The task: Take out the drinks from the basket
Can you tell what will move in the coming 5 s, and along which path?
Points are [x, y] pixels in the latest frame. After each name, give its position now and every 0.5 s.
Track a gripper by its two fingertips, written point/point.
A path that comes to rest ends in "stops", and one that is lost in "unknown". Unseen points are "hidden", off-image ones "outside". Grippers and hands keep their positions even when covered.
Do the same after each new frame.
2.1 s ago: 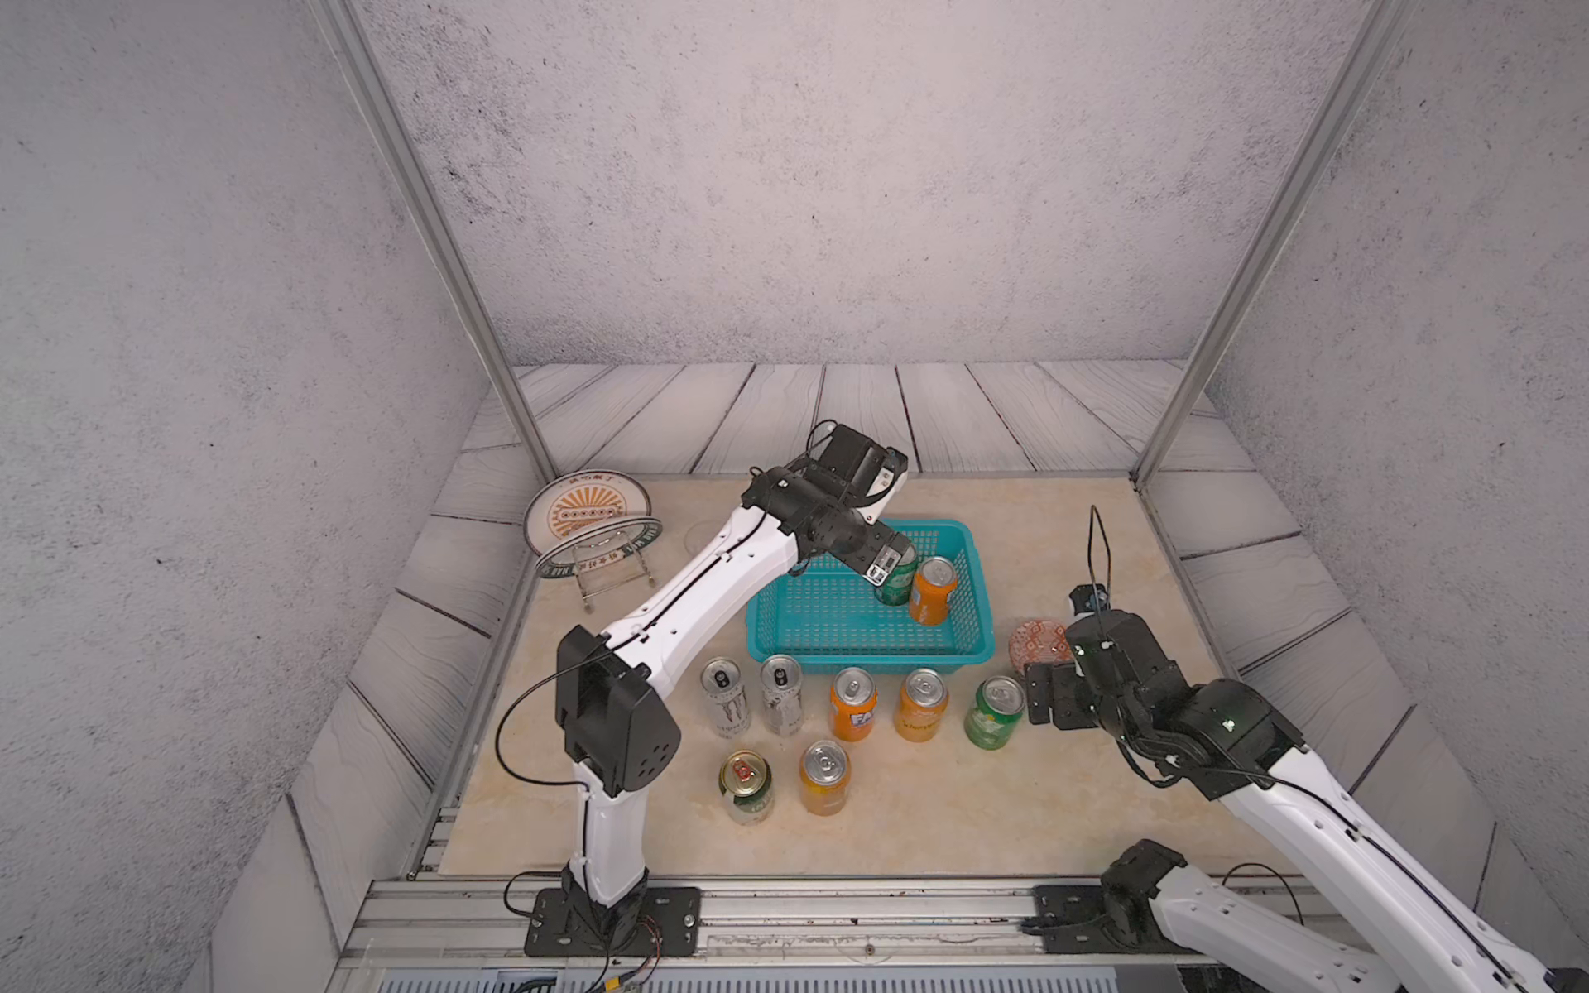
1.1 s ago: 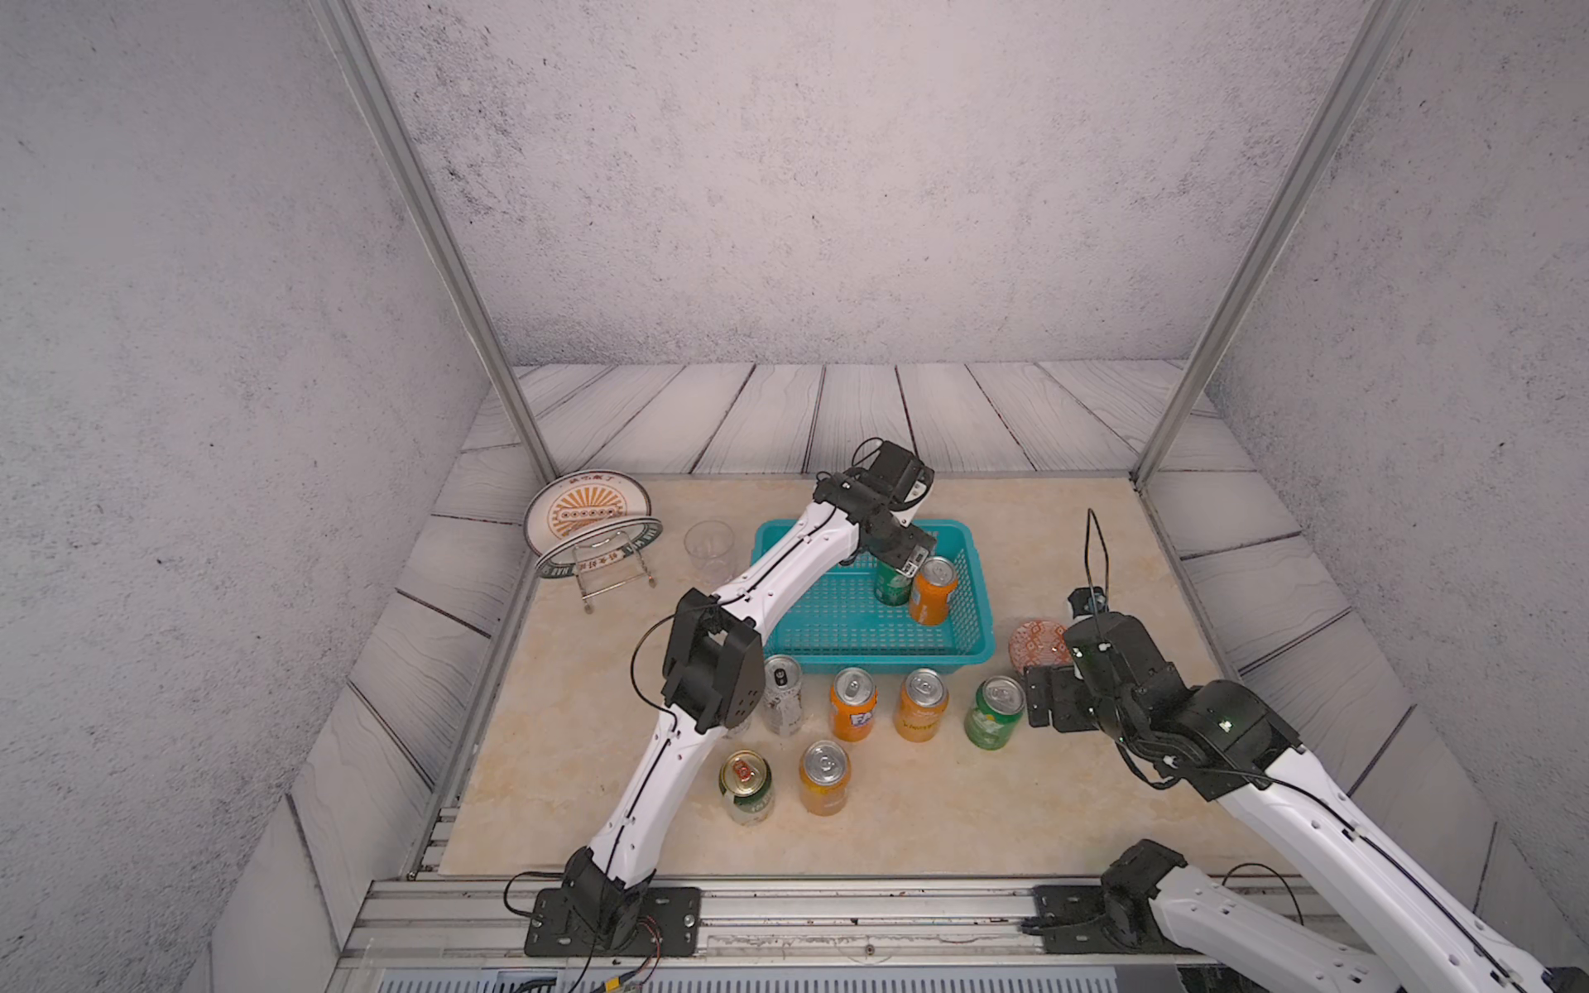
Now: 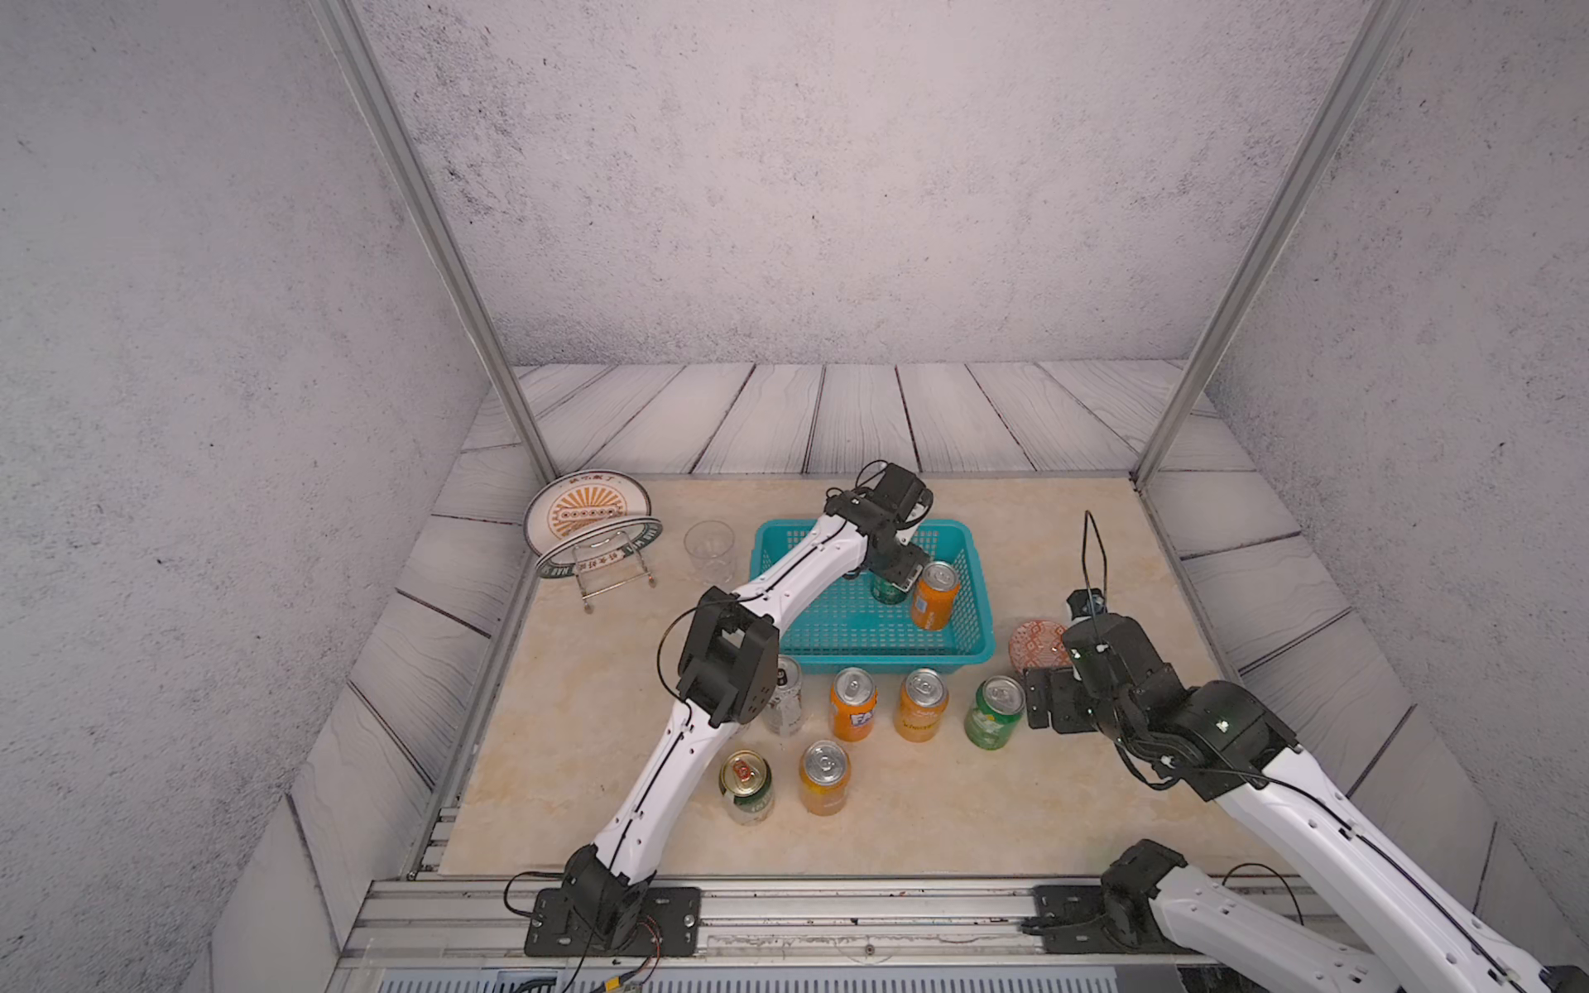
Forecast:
robot's left gripper: [882, 557]/[916, 576] [868, 538]/[904, 559] [858, 532]/[897, 558] [849, 564]/[891, 597] [849, 616]/[891, 657] [883, 683]/[918, 734] [908, 734]/[940, 788] [900, 750]/[934, 799] [896, 749]/[932, 794] [888, 760]/[925, 802] [891, 764]/[928, 805]

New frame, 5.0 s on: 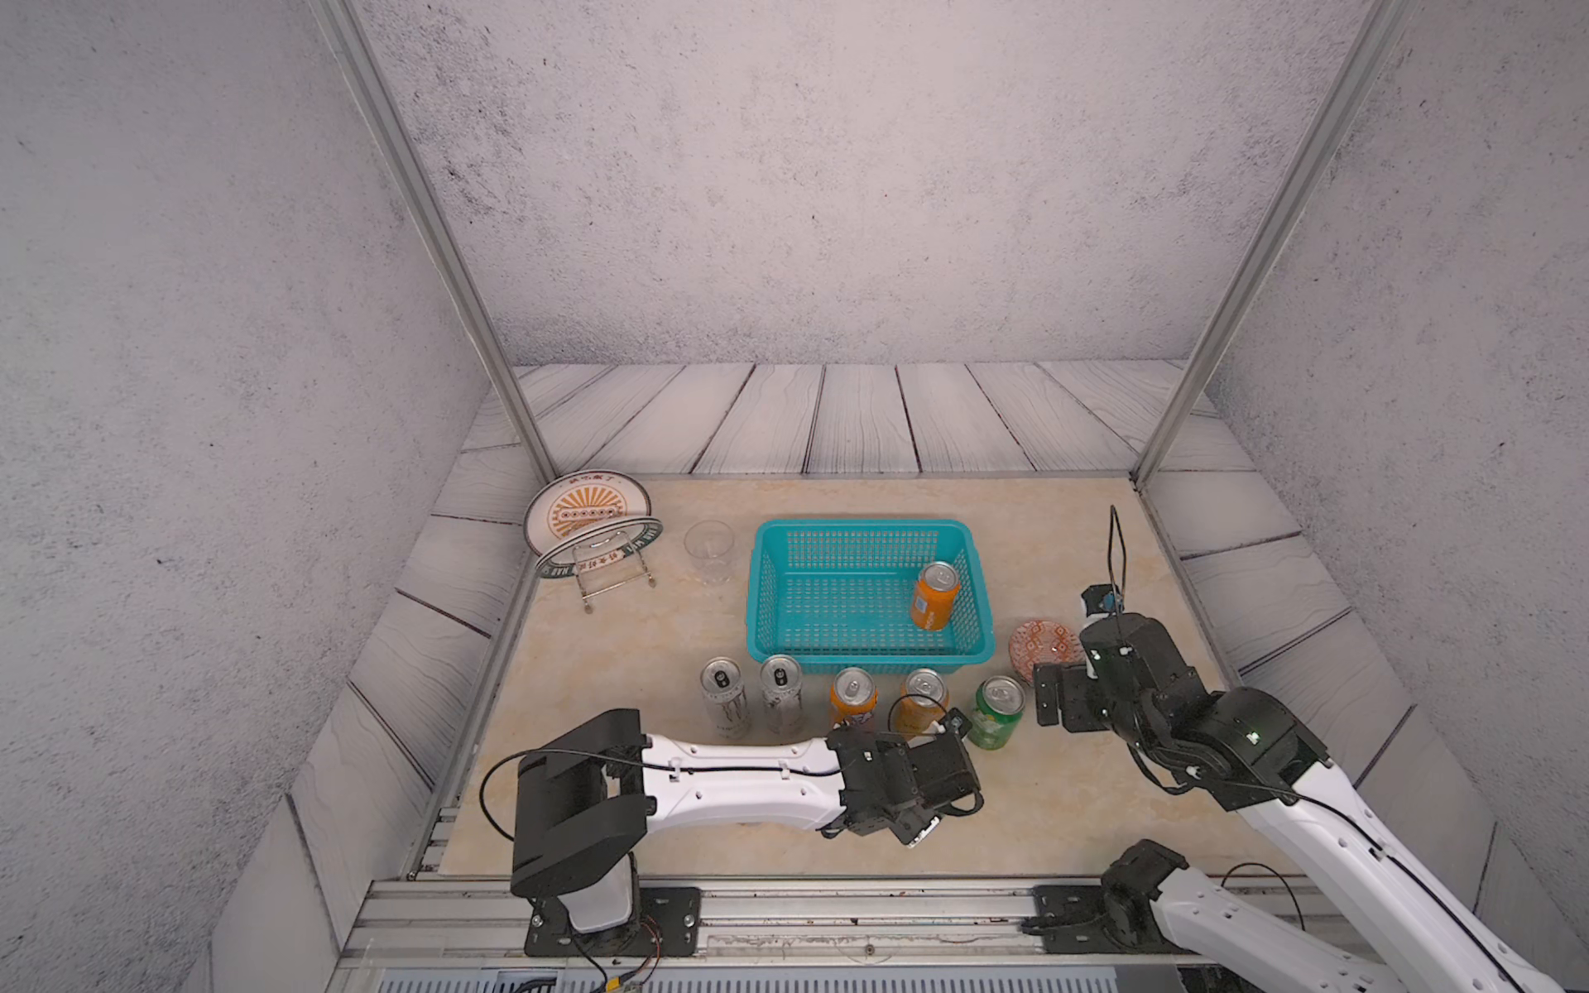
robot's left gripper: [891, 764]/[928, 805] [891, 761]/[930, 804] [890, 752]/[936, 798] [886, 700]/[945, 753] [788, 613]/[857, 648] [673, 576]/[747, 589] [626, 562]/[702, 567] [624, 574]/[698, 576] stops
robot's right gripper: [1036, 676]/[1115, 672] [1036, 676]/[1115, 672] [1035, 676]/[1114, 672] [1033, 676]/[1112, 672] [1015, 669]/[1091, 662] [967, 633]/[1037, 622] [925, 604]/[989, 593] [910, 588]/[970, 579] [902, 589]/[957, 581] [907, 595]/[949, 589] [911, 601]/[951, 594]

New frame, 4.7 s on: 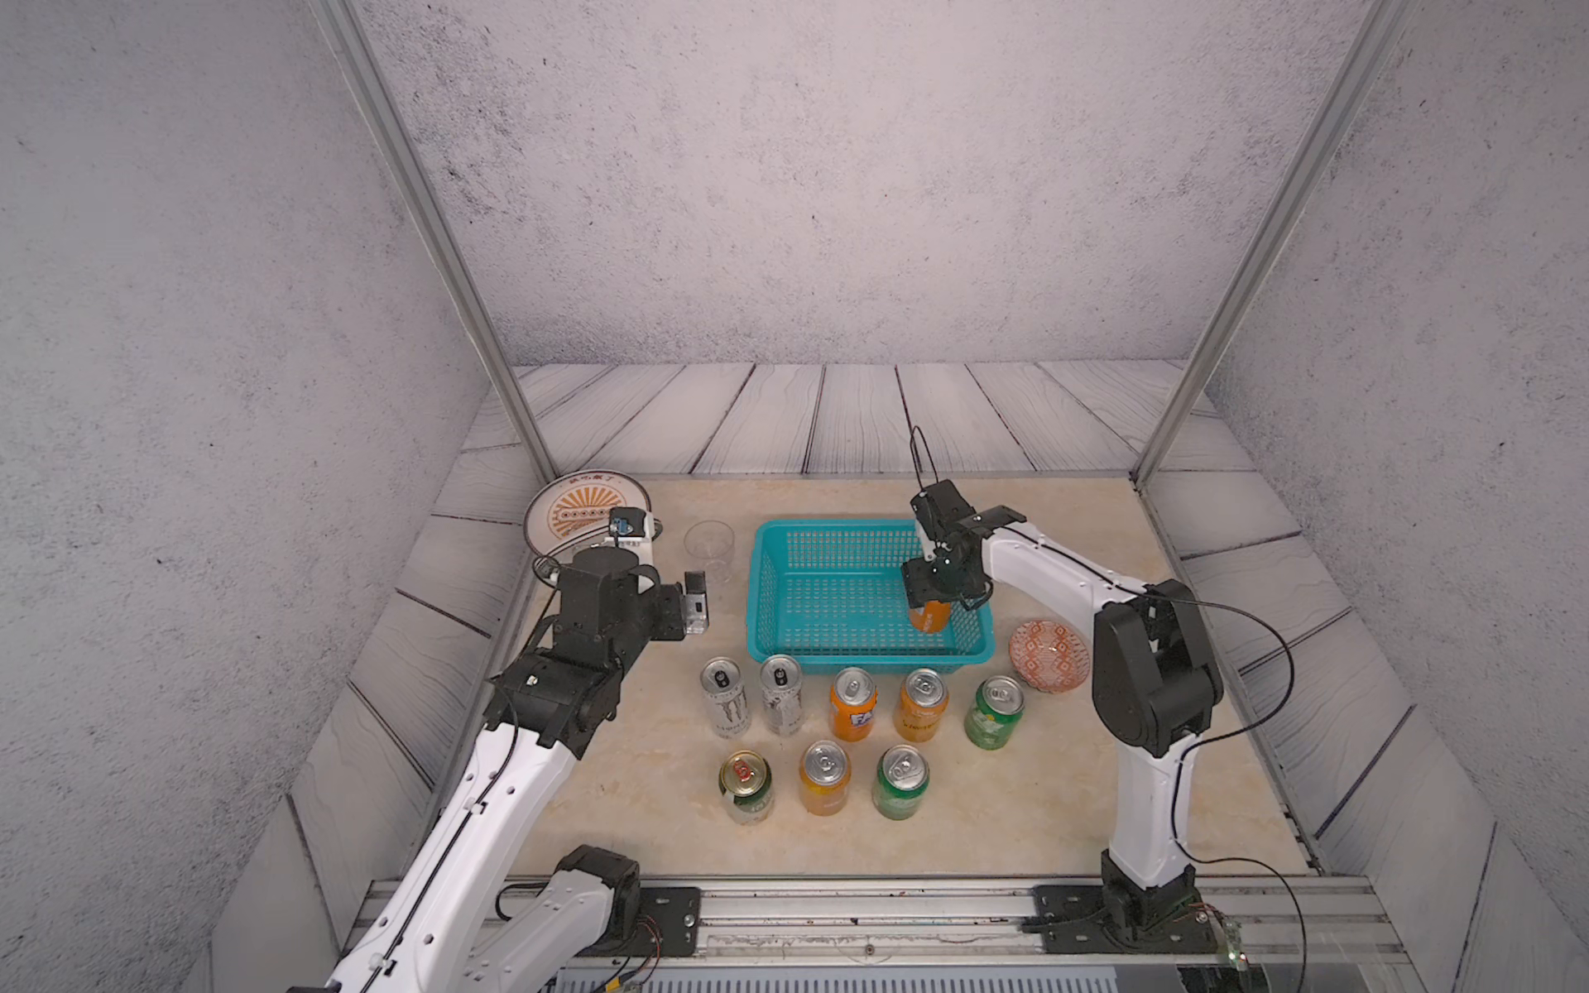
orange soda can: [934, 598] [950, 608] [967, 618] [983, 628] [1001, 681] [992, 721] [979, 750] [971, 764] stops
robot's right gripper: [909, 596]/[949, 590] [915, 599]/[956, 592] [938, 574]/[984, 567] [968, 618]/[1018, 608] [987, 672]/[1038, 661] [977, 714]/[1027, 703] [961, 744]/[1009, 734] [951, 762]/[998, 753] [946, 763]/[993, 754] [953, 766]/[999, 756] [952, 752]/[1004, 742]

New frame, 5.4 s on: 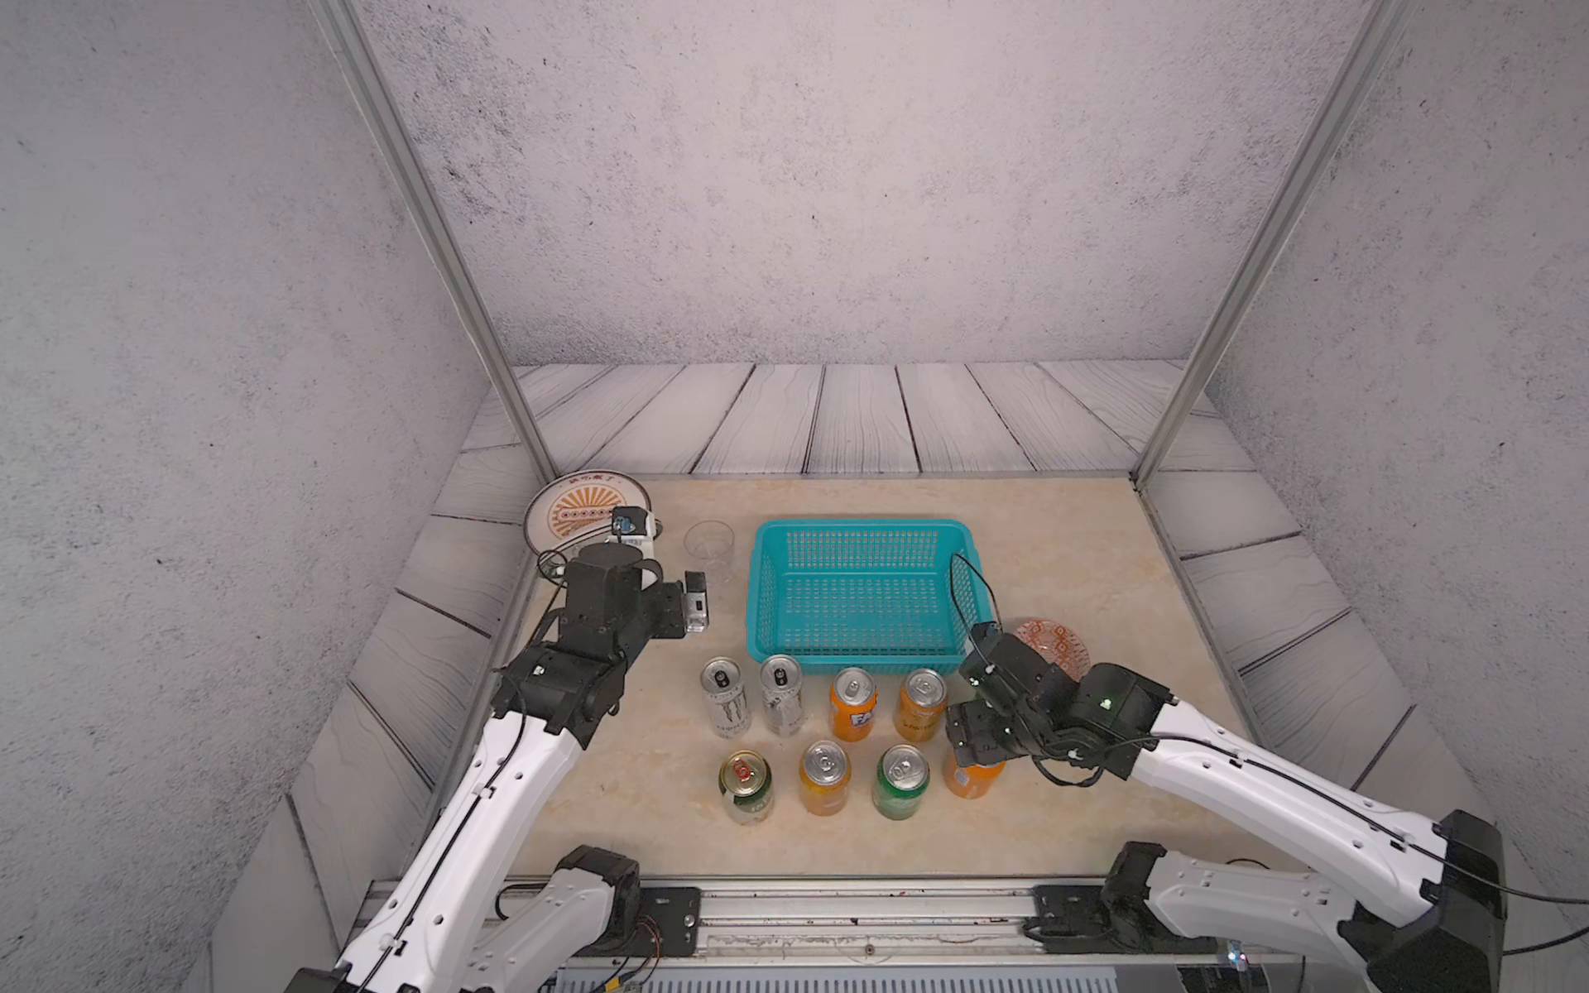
robot's left gripper: [629, 578]/[701, 577] [627, 578]/[698, 577] [625, 578]/[697, 576] [625, 578]/[697, 576] [623, 578]/[695, 576] [626, 580]/[697, 578] [624, 584]/[695, 583] [602, 603]/[672, 590] [575, 643]/[642, 624] [574, 650]/[638, 632] [598, 626]/[659, 617]
robot's right gripper: [949, 732]/[1009, 720] [973, 653]/[1049, 635] [1048, 567]/[1131, 565] [1077, 571]/[1156, 582] [1066, 607]/[1136, 620] [1040, 610]/[1105, 616] [1044, 608]/[1106, 616] stops

